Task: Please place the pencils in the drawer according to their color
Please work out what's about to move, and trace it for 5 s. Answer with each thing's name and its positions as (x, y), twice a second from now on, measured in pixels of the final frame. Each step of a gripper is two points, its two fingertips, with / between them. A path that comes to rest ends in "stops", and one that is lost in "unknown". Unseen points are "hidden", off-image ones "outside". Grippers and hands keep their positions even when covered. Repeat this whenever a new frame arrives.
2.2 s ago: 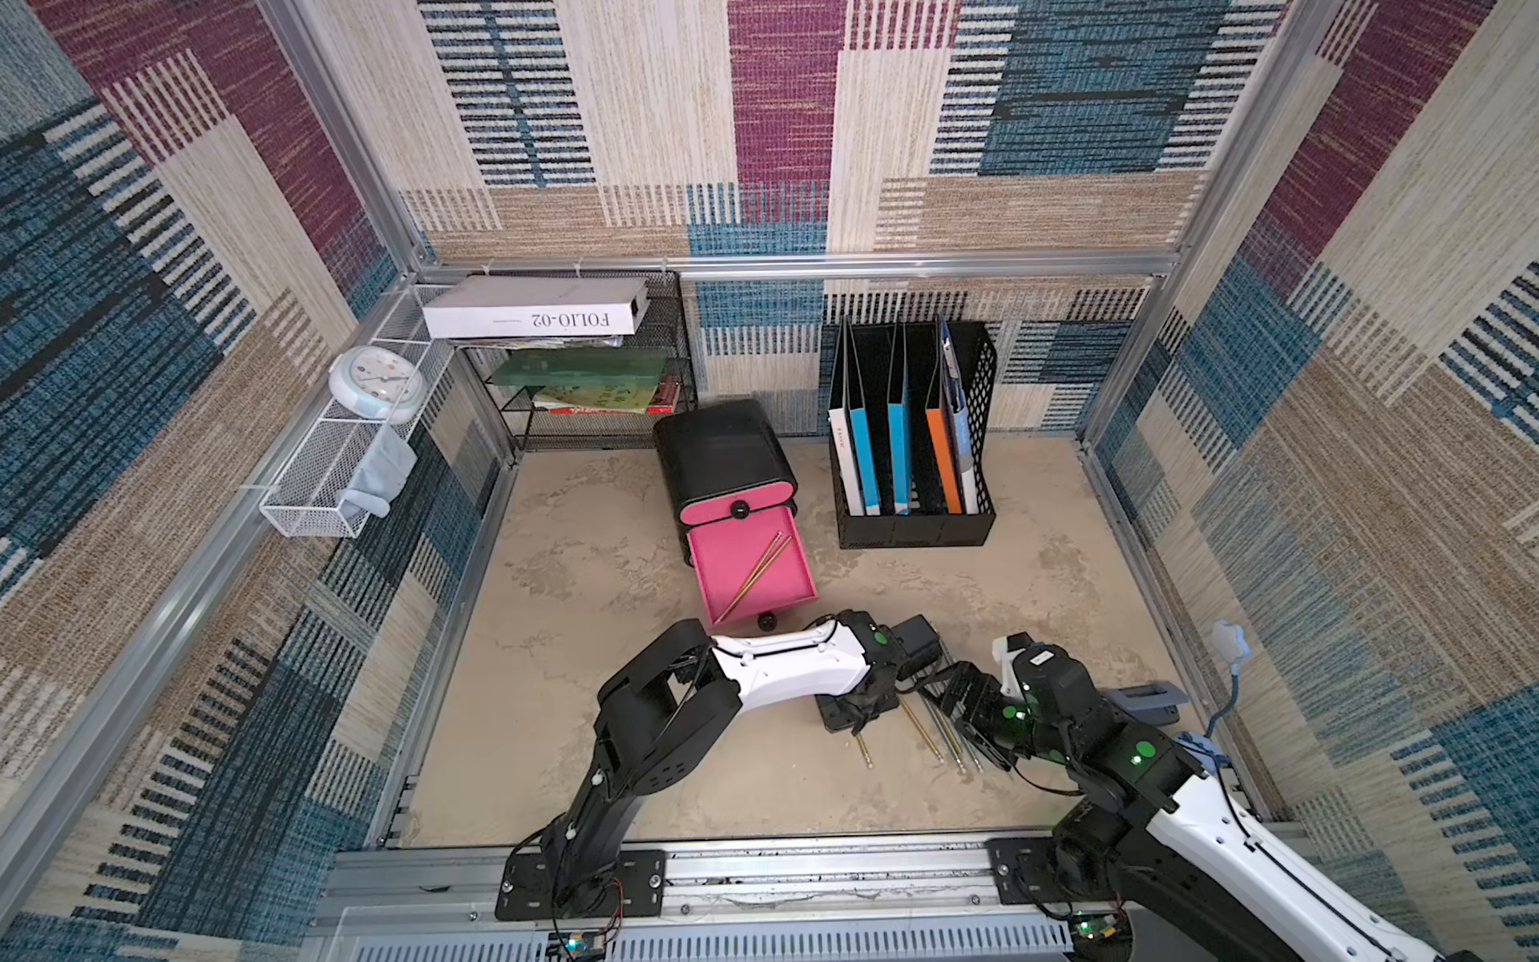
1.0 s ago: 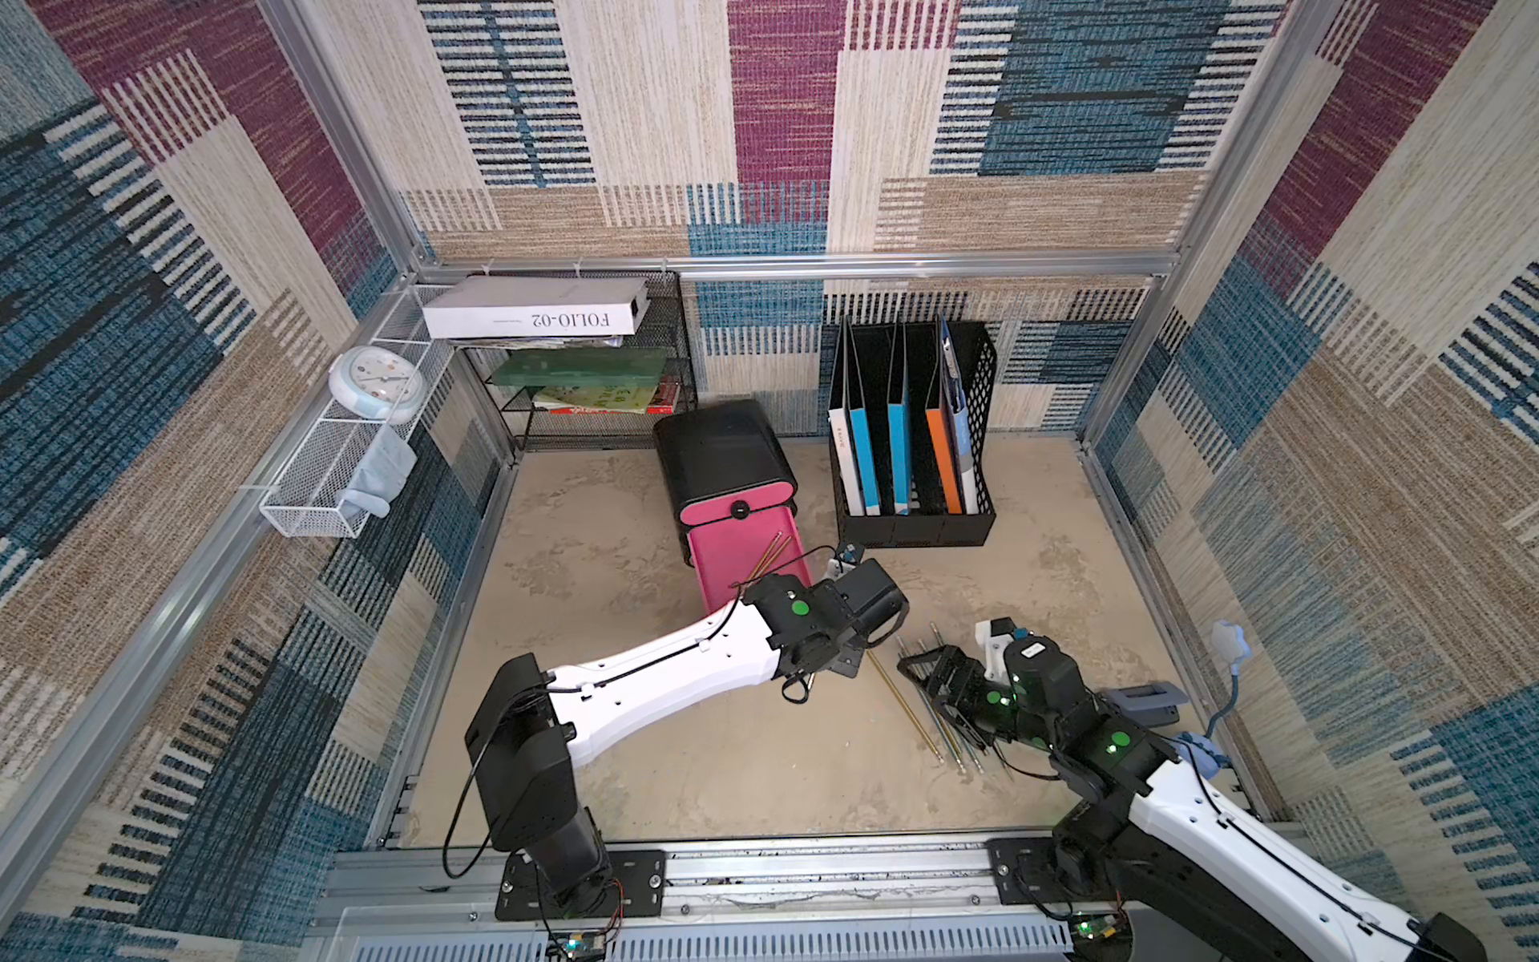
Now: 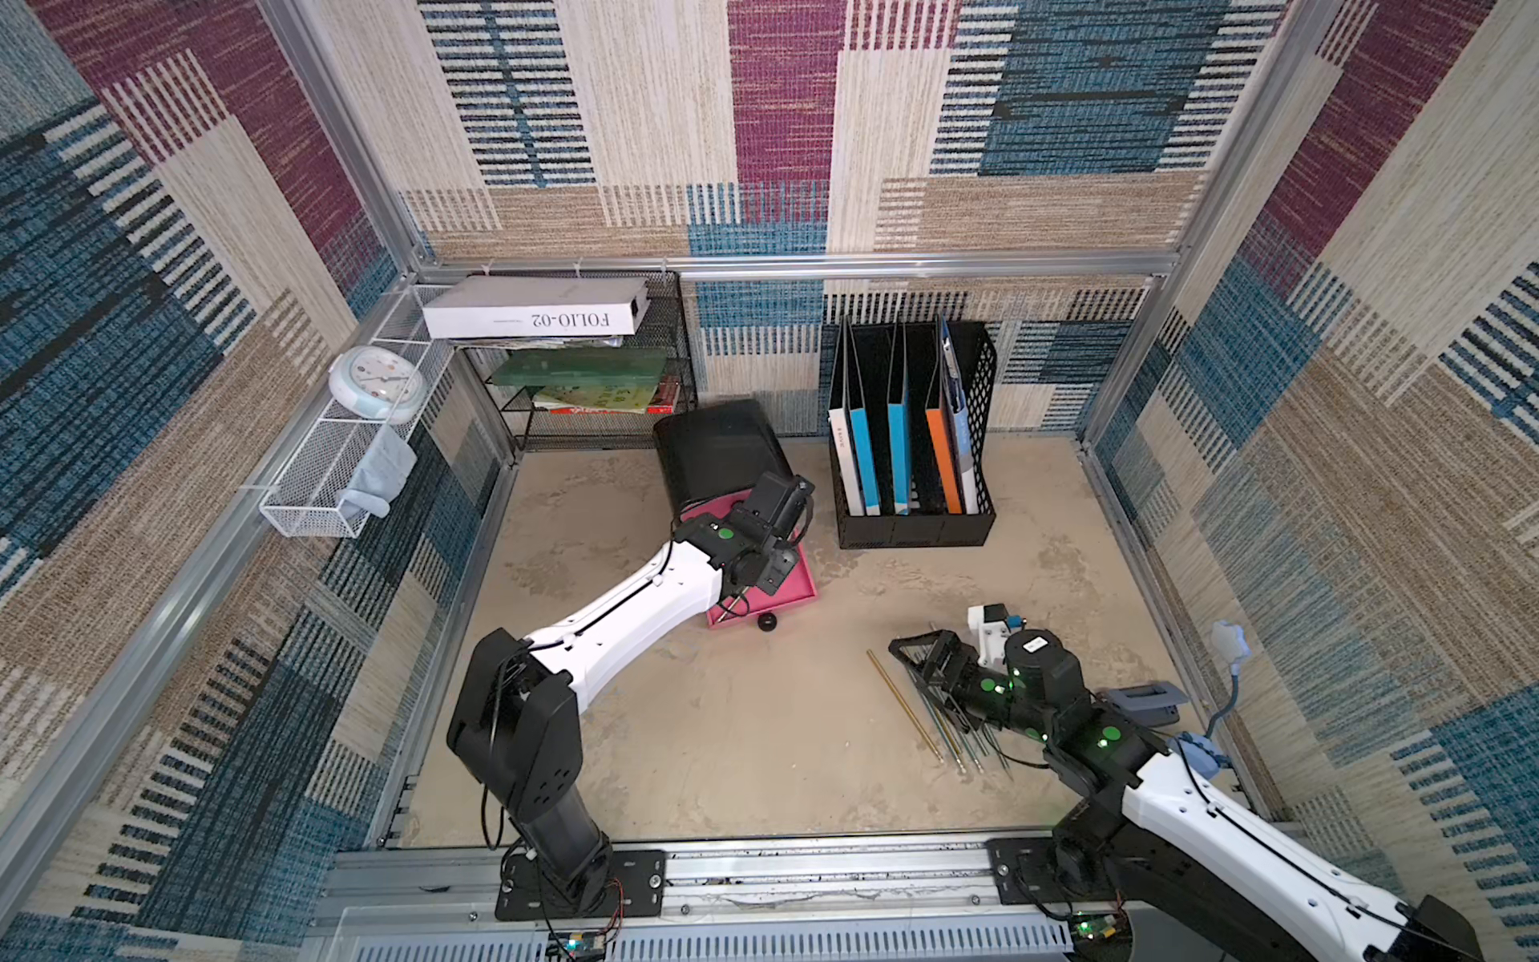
robot's left gripper: (759, 548)/(762, 550) (753, 556)/(756, 558) (742, 573)/(748, 577) (742, 557)/(757, 566) (738, 569)/(759, 572) (781, 646)/(804, 640) (840, 674)/(860, 661) (867, 682)/(885, 668) (871, 683)/(889, 671) (867, 680)/(885, 669) (865, 680)/(876, 674)
robot's right gripper: (892, 645)/(917, 682) (898, 642)/(924, 680) (898, 642)/(924, 680) (901, 638)/(926, 677) (897, 641)/(925, 677) (898, 655)/(930, 689) (920, 655)/(954, 693) (943, 652)/(978, 695) stops

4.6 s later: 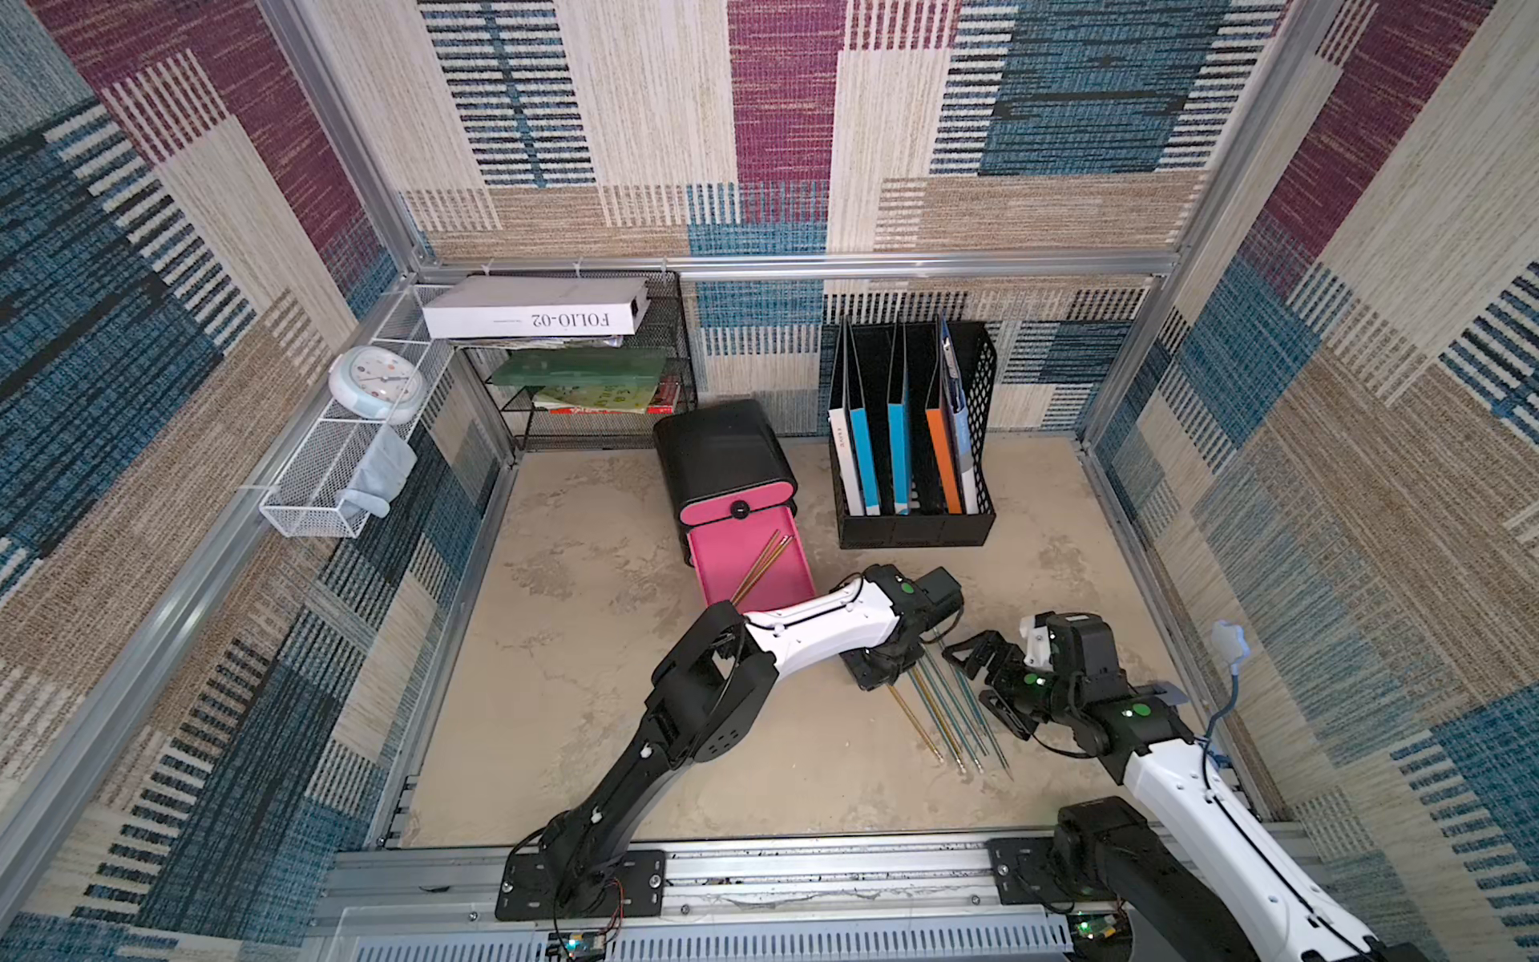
yellow pencil: (904, 705) (897, 710) (882, 714) (844, 712) (810, 698) (779, 655) (748, 584) stops
robot's left gripper: (866, 679)/(884, 669) (864, 680)/(872, 677) (860, 681)/(863, 680) (836, 666)/(840, 666) (819, 645)/(822, 646) (802, 604)/(805, 606) (782, 526)/(785, 528) (779, 513)/(781, 515) (770, 533)/(774, 536) (765, 514)/(780, 523) (766, 528)/(785, 531)
robot's right gripper: (945, 652)/(979, 695) (946, 650)/(979, 693) (945, 647)/(977, 690) (935, 643)/(961, 684) (928, 639)/(948, 681) (895, 640)/(917, 680) (876, 639)/(898, 675) (893, 637)/(913, 675) (889, 631)/(909, 670) (893, 620)/(913, 659) (895, 620)/(921, 656)

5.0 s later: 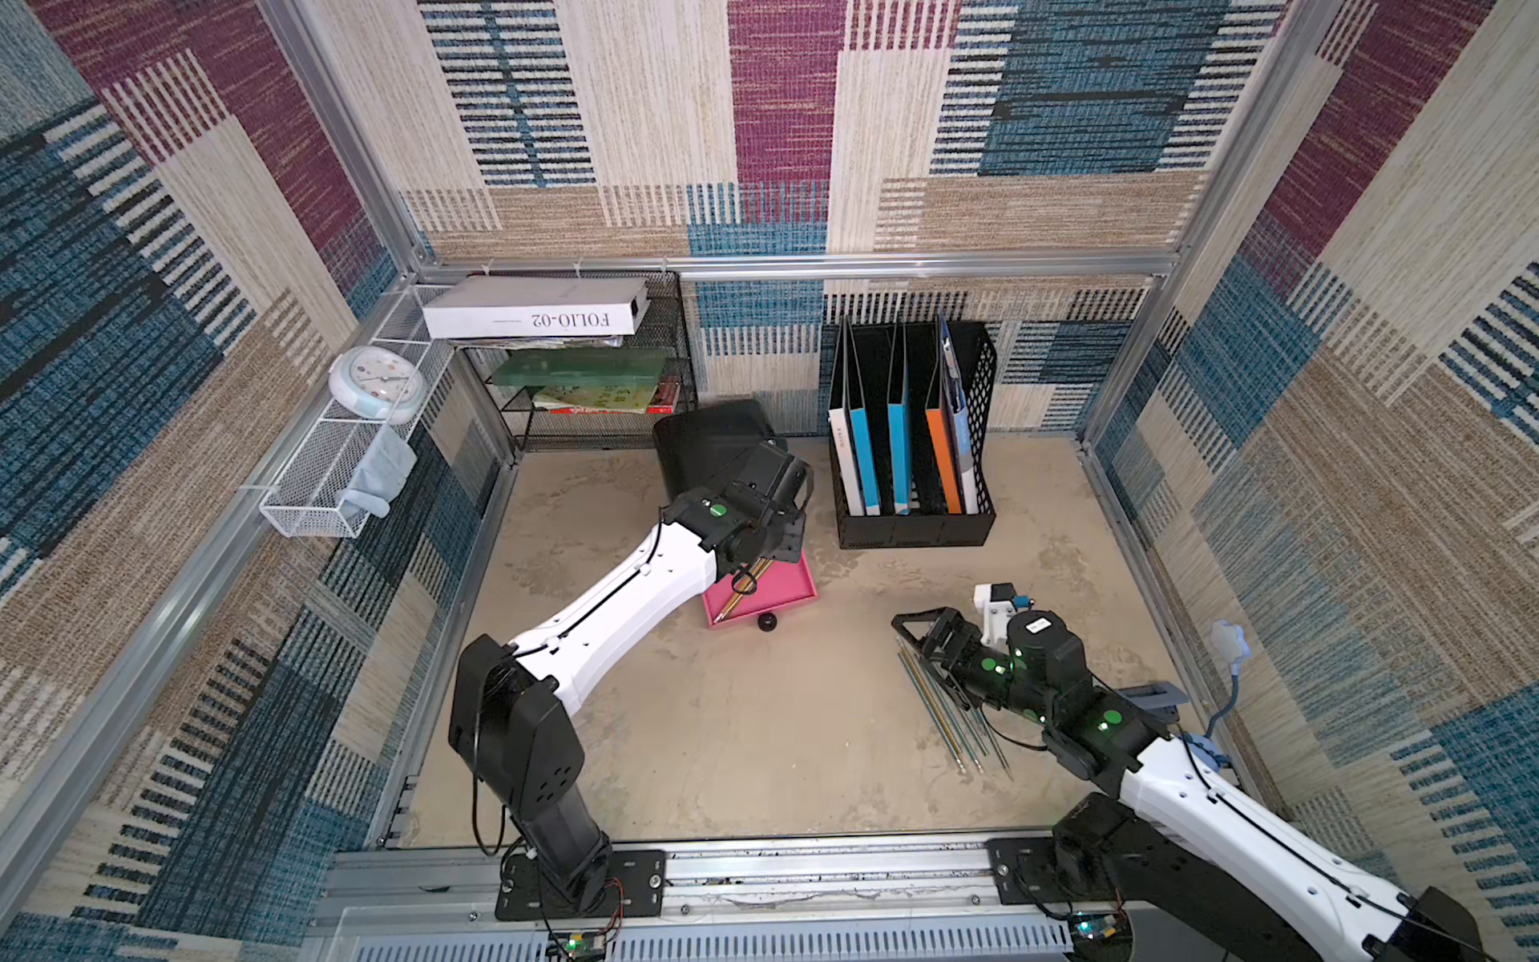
yellow pencil: (931, 707) (931, 707) (931, 707) (931, 707) (931, 707) (931, 707) (931, 707) (931, 705) (928, 688) (921, 669) (888, 659)
robot's left gripper: (766, 528)/(785, 531) (822, 619)/(842, 613) (880, 648)/(896, 639) (890, 642)/(905, 634) (890, 639)/(905, 632) (889, 643)/(903, 636) (890, 644)/(898, 640) (891, 644)/(895, 642) (899, 633)/(903, 631) (888, 601)/(892, 599) (869, 591)/(873, 590)
robot's right gripper: (895, 620)/(921, 656) (919, 626)/(949, 665) (939, 656)/(971, 698) (945, 666)/(977, 710) (945, 664)/(977, 708) (945, 663)/(976, 707) (946, 661)/(977, 705) (946, 662)/(977, 706) (946, 662)/(977, 706) (945, 662)/(976, 706) (938, 649)/(963, 692)

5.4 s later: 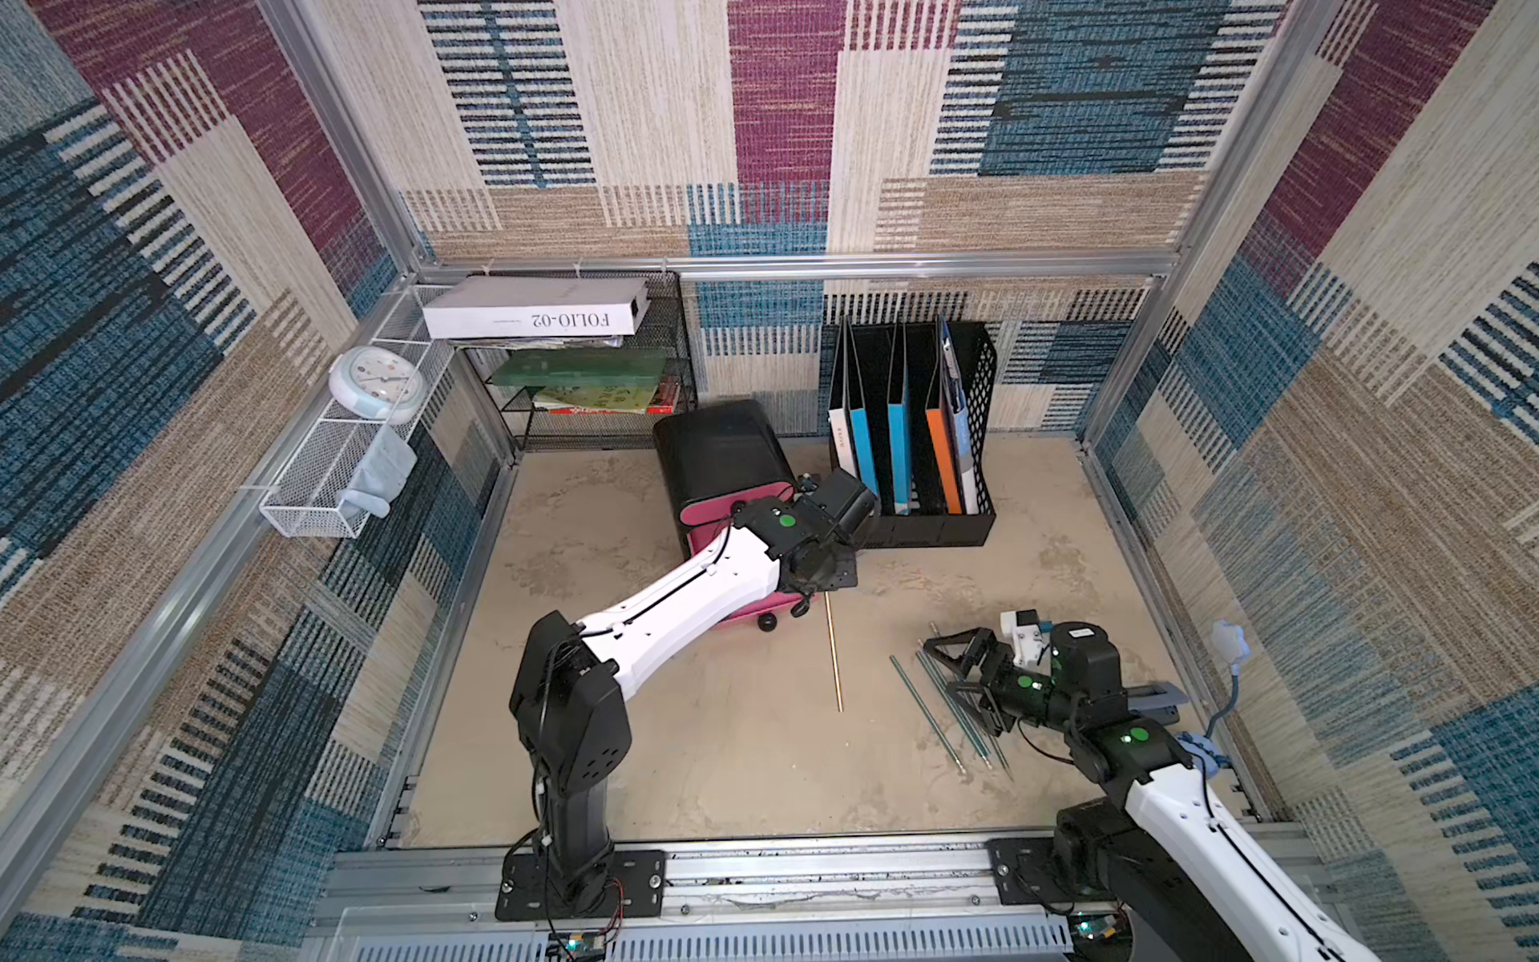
yellow pencil: (834, 649) (786, 596) (758, 569) (756, 574) (753, 577) (753, 577) (753, 577) (753, 577) (753, 577) (753, 577) (747, 550)
robot's left gripper: (823, 571)/(827, 571) (777, 510)/(781, 511) (768, 482)/(772, 484) (770, 500)/(774, 502) (766, 513)/(779, 521) (762, 492)/(783, 500) (702, 464)/(734, 465) (653, 487)/(681, 475) (657, 490)/(682, 477) (669, 485)/(691, 472) (671, 480)/(691, 469)
robot's right gripper: (926, 644)/(946, 686) (870, 658)/(896, 694) (859, 645)/(885, 679) (864, 643)/(890, 677) (867, 638)/(892, 673) (867, 638)/(892, 673) (822, 624)/(847, 652) (801, 617)/(824, 640) (784, 611)/(810, 634) (769, 605)/(795, 630) (750, 579)/(775, 606)

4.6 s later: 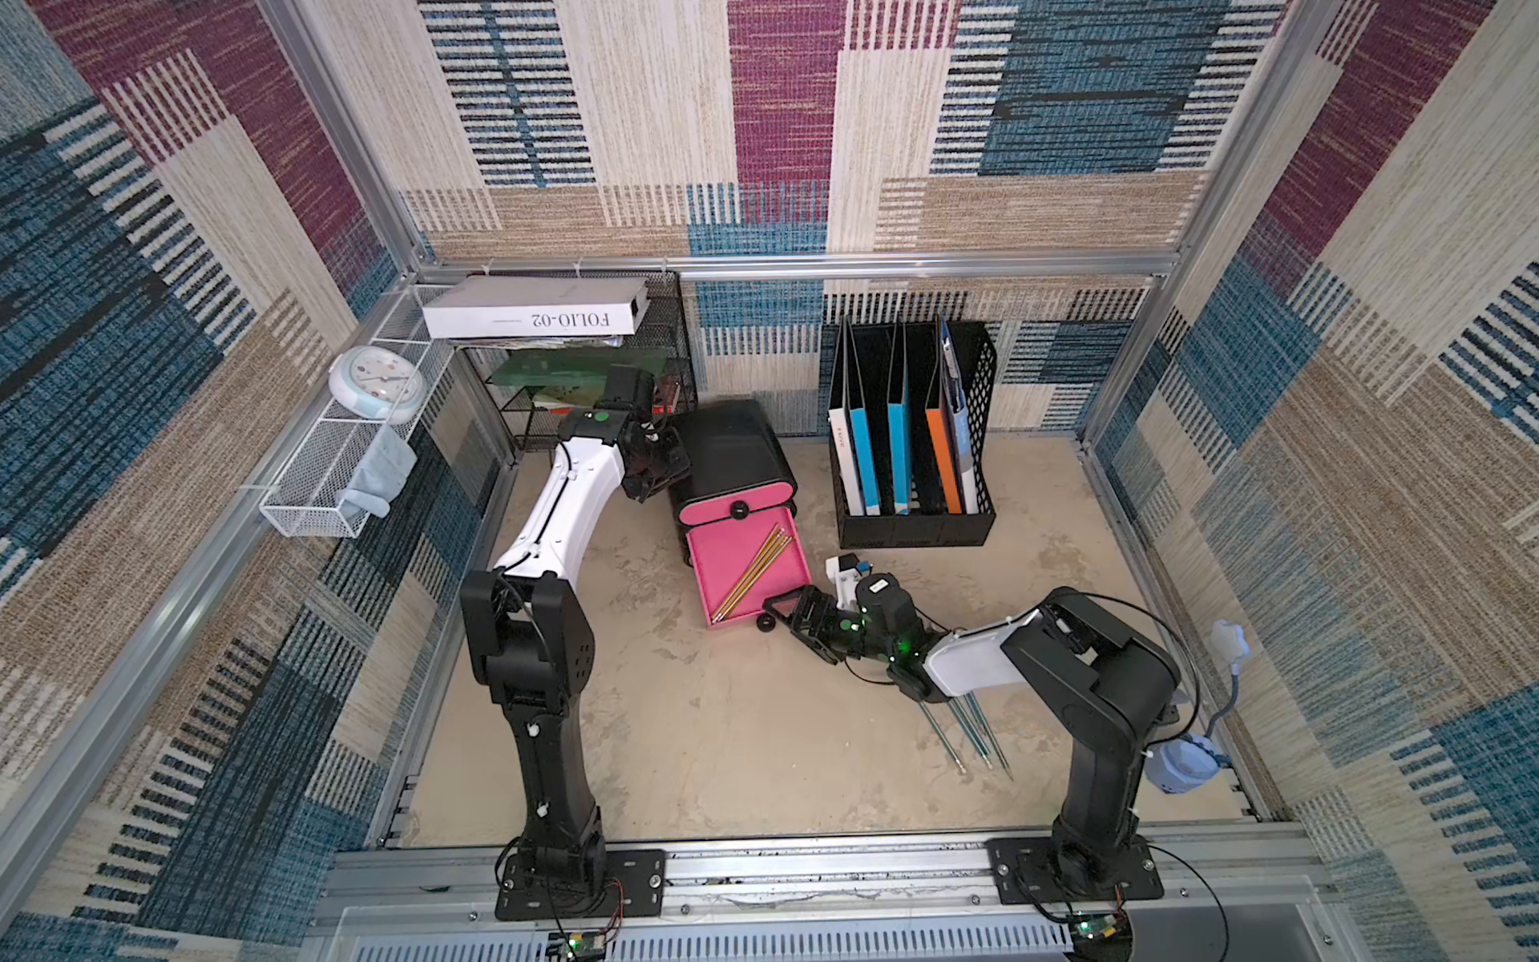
yellow pencil: (748, 582) (741, 547) (733, 512) (733, 512) (733, 512) hidden hidden hidden hidden hidden hidden
yellow pencil: (753, 577) (744, 544) (736, 510) (736, 510) (736, 510) hidden hidden hidden hidden hidden hidden
yellow pencil: (753, 577) (745, 544) (738, 510) (738, 510) (738, 510) hidden hidden hidden hidden hidden hidden
pink drawer with black knob: (750, 565) (743, 536) (736, 507) (736, 507) (736, 507) (733, 493) (731, 486) (737, 486) (744, 486) (750, 486) (758, 482)
black and pink drawer cabinet: (726, 479) (729, 477) (731, 476) (731, 476) (731, 476) (731, 476) (731, 476) (737, 476) (744, 476) (750, 476) (757, 474)
robot's left gripper: (669, 484)/(690, 472) (671, 481)/(691, 469) (673, 481)/(690, 470) (673, 481)/(689, 471) (674, 482)/(689, 473) (676, 482)/(688, 475) (676, 483)/(688, 476) (695, 486)/(705, 480) (697, 487)/(706, 482) (698, 488)/(707, 483) (706, 540)/(714, 536)
robot's right gripper: (766, 602)/(792, 627) (747, 568)/(771, 595) (731, 528)/(754, 555) (759, 559)/(780, 584) (764, 552)/(765, 553) (753, 526)/(754, 528) (750, 519)/(750, 520) (761, 543)/(773, 566) (765, 548)/(772, 562) (766, 531)/(768, 536) (768, 534)/(774, 546)

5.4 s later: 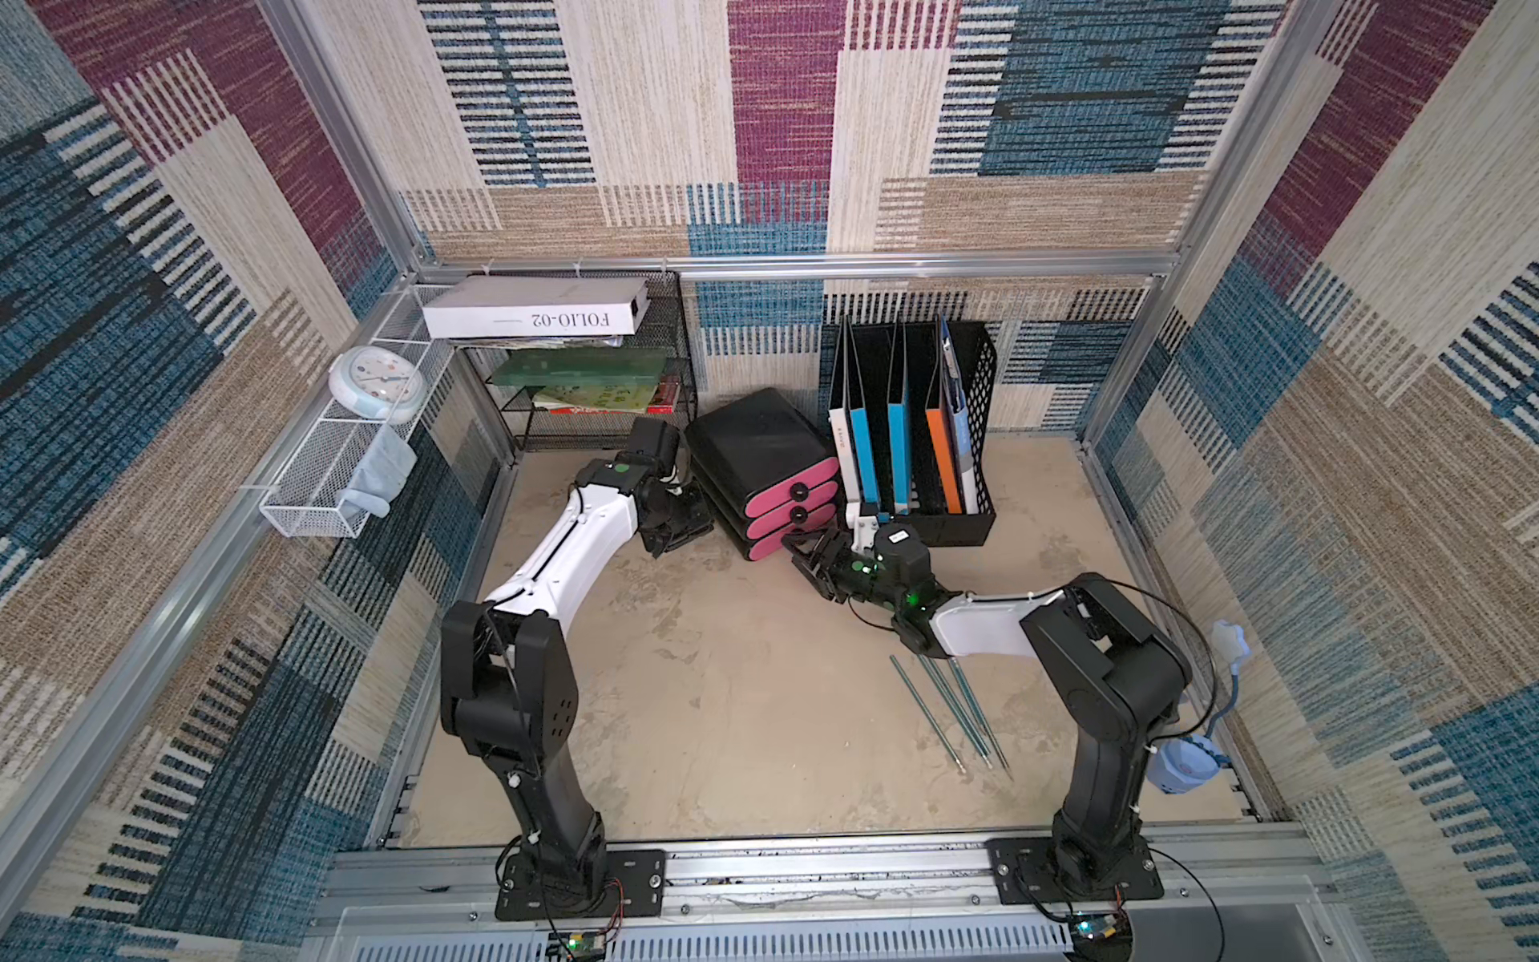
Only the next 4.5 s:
robot's left gripper: (694, 535)/(712, 526) (685, 516)/(713, 502) (688, 514)/(716, 499) (699, 489)/(726, 473) (710, 472)/(736, 456) (712, 474)/(738, 458) (713, 481)/(739, 466) (713, 483)/(739, 468) stops
robot's right gripper: (785, 536)/(794, 556) (801, 537)/(815, 558) (847, 504)/(859, 526) (858, 504)/(870, 527) (823, 525)/(835, 551) (822, 519)/(831, 546) (809, 532)/(817, 558) (802, 526)/(807, 551) stops

